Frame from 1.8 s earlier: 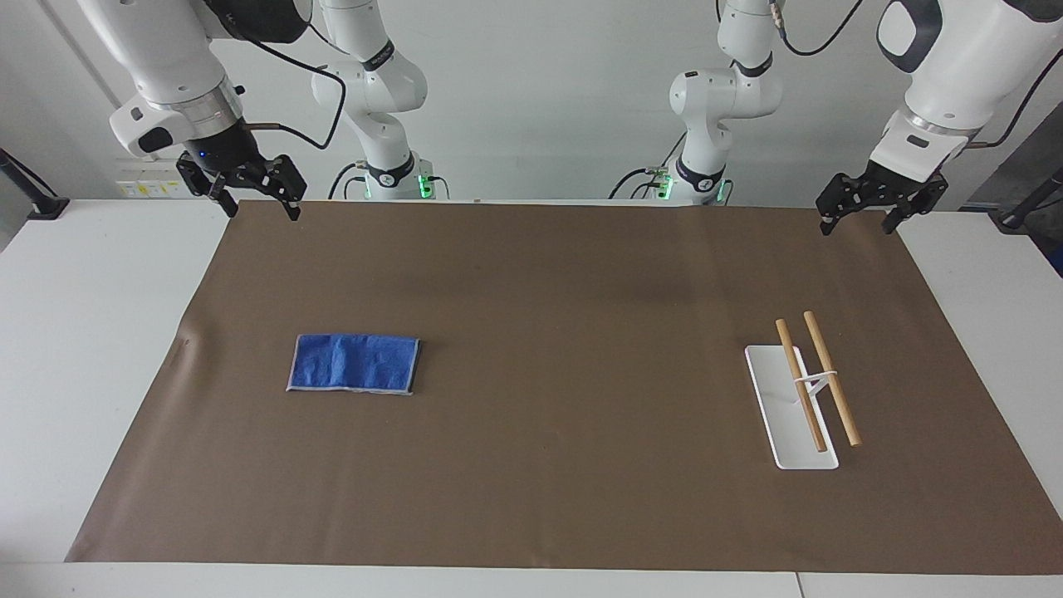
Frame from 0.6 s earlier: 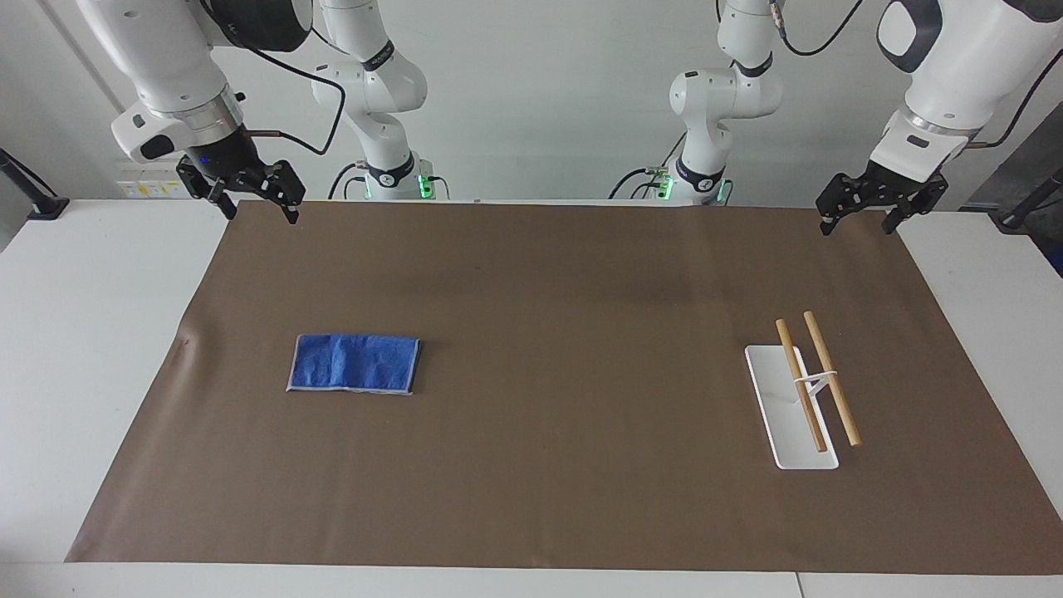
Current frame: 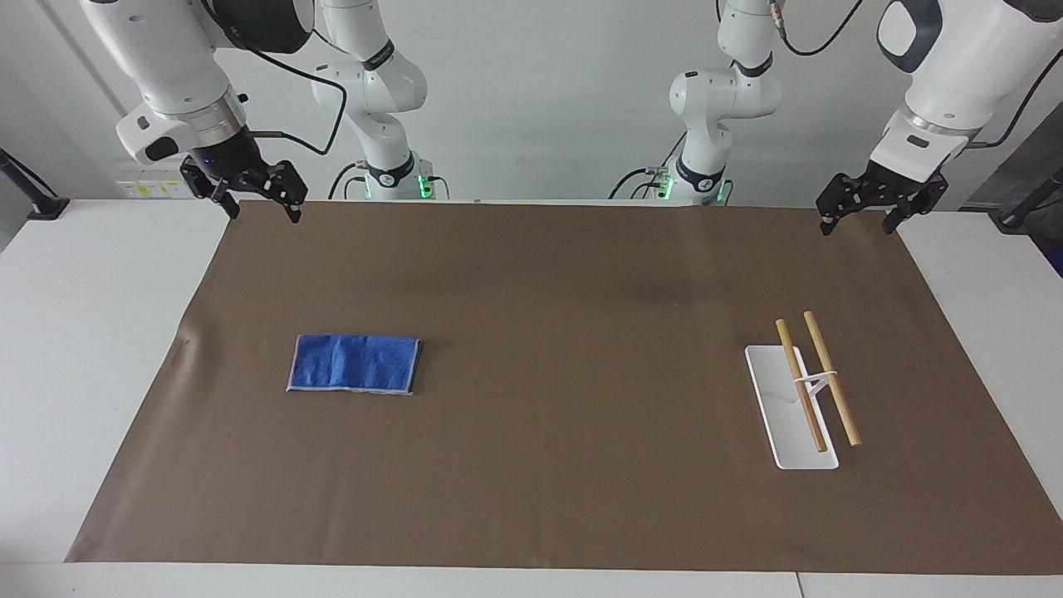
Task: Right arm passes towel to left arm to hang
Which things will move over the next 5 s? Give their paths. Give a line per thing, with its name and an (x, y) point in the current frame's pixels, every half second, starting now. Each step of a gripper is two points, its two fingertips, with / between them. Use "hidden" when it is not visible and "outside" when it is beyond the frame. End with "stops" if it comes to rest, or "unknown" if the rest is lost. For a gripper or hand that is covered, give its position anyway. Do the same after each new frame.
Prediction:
blue towel: (354, 364) (354, 364) (354, 364) (354, 364) (354, 364) (354, 364) (355, 366) (365, 371) (396, 373) (461, 346) (552, 302)
robot's right gripper: (237, 214)/(295, 218) (253, 249)/(309, 251) (297, 322)/(348, 322) (324, 360)/(370, 357) (318, 362)/(364, 359) (321, 364)/(366, 361) (334, 366)/(356, 365) (352, 365)/(354, 365) (382, 357)/(384, 357) (448, 333)/(450, 332) (540, 290)/(541, 288)

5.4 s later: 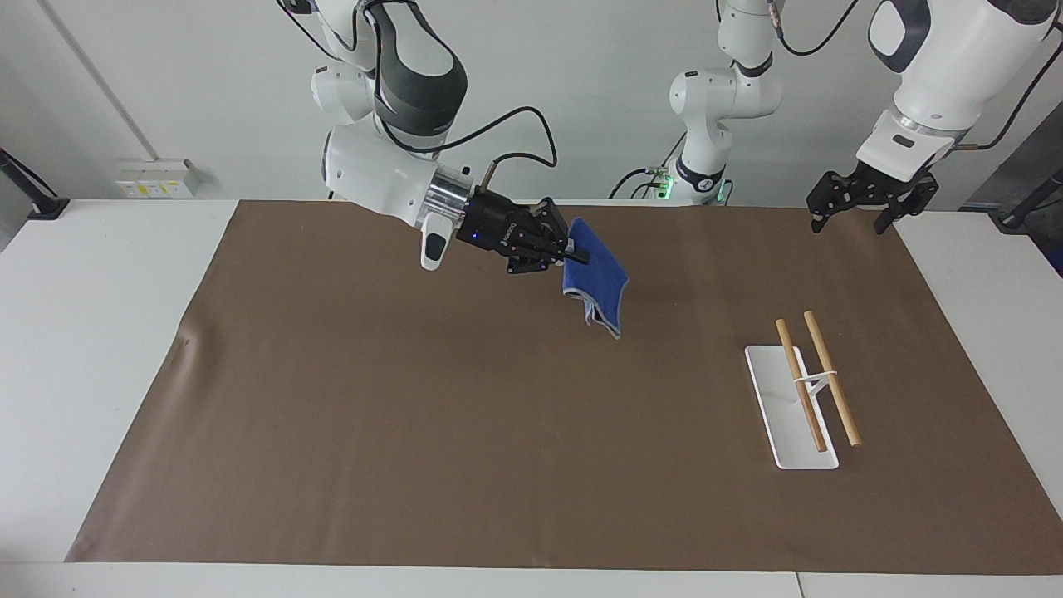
blue towel: (596, 277) (625, 266) (630, 265) (626, 268) (623, 269) (623, 270) (622, 271) (624, 279) (638, 306) (664, 318) (736, 340)
robot's left gripper: (818, 229)/(876, 230) (767, 237)/(812, 240) (726, 264)/(739, 254) (688, 289)/(675, 266) (677, 300)/(658, 271) (654, 293)/(628, 267) (645, 293)/(638, 285) (646, 291)/(646, 291) (662, 298)/(662, 298) (679, 310)/(678, 309) (767, 342)/(766, 341)
robot's right gripper: (586, 262)/(587, 260) (620, 249)/(621, 247) (621, 250)/(622, 248) (618, 252)/(619, 250) (614, 255)/(615, 253) (614, 255)/(615, 253) (614, 255)/(615, 253) (610, 261)/(611, 258) (557, 309)/(586, 276) (454, 350)/(503, 318) (367, 358)/(423, 339)

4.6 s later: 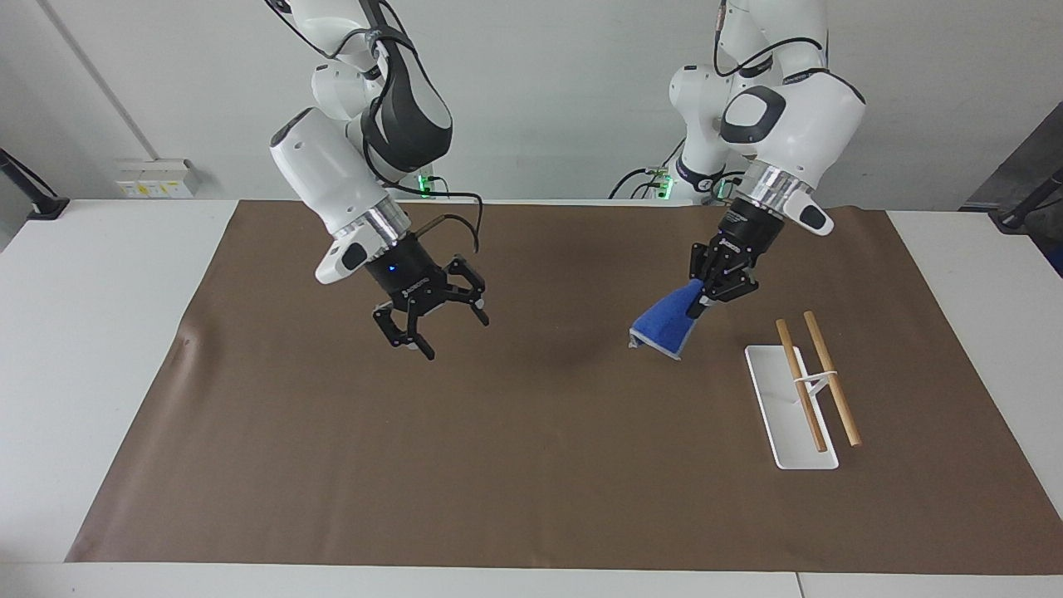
blue towel: (668, 321) (748, 343) (807, 355) (838, 364) (836, 385) (848, 388) (853, 390) (839, 393) (820, 398) (812, 402) (812, 402)
robot's left gripper: (692, 316)/(691, 315) (778, 343)/(777, 342) (845, 346)/(844, 346) (887, 352)/(885, 351) (885, 377)/(883, 376) (904, 380)/(903, 380) (918, 378)/(916, 377) (940, 378)/(901, 369) (963, 374)/(893, 355) (973, 370)/(908, 347) (949, 358)/(916, 329)
robot's right gripper: (435, 356)/(485, 324) (368, 353)/(425, 336) (361, 301)/(421, 292) (289, 248)/(350, 249) (222, 215)/(280, 222) (210, 215)/(266, 222) (225, 217)/(283, 221) stops

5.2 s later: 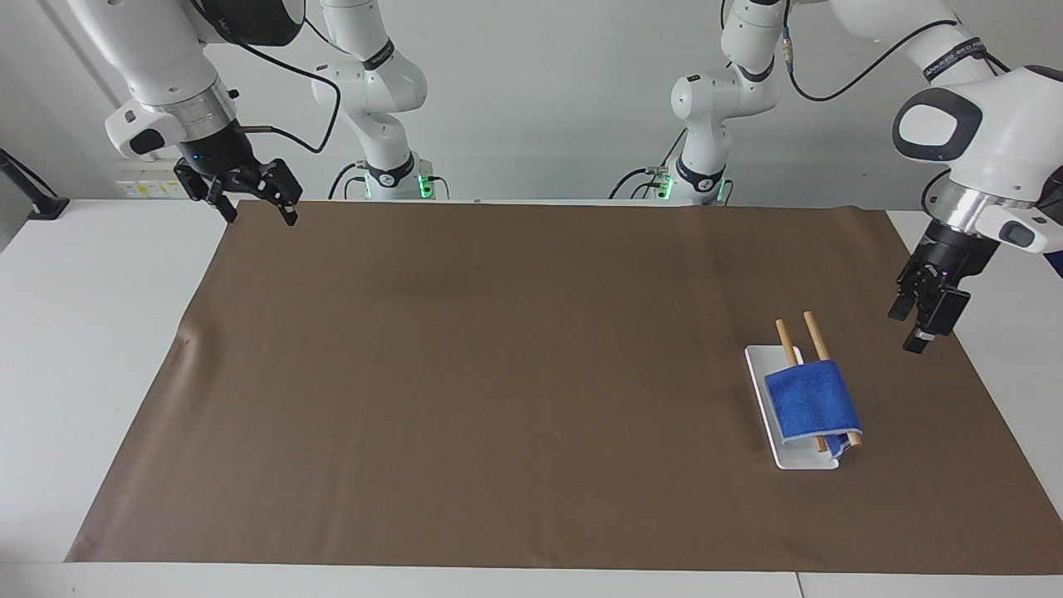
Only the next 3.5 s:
robot's left gripper: (916, 350)/(900, 320) (825, 321)/(831, 293) (814, 303)/(841, 281) (822, 262)/(872, 255) (829, 228)/(885, 227) (839, 223)/(897, 222) stops

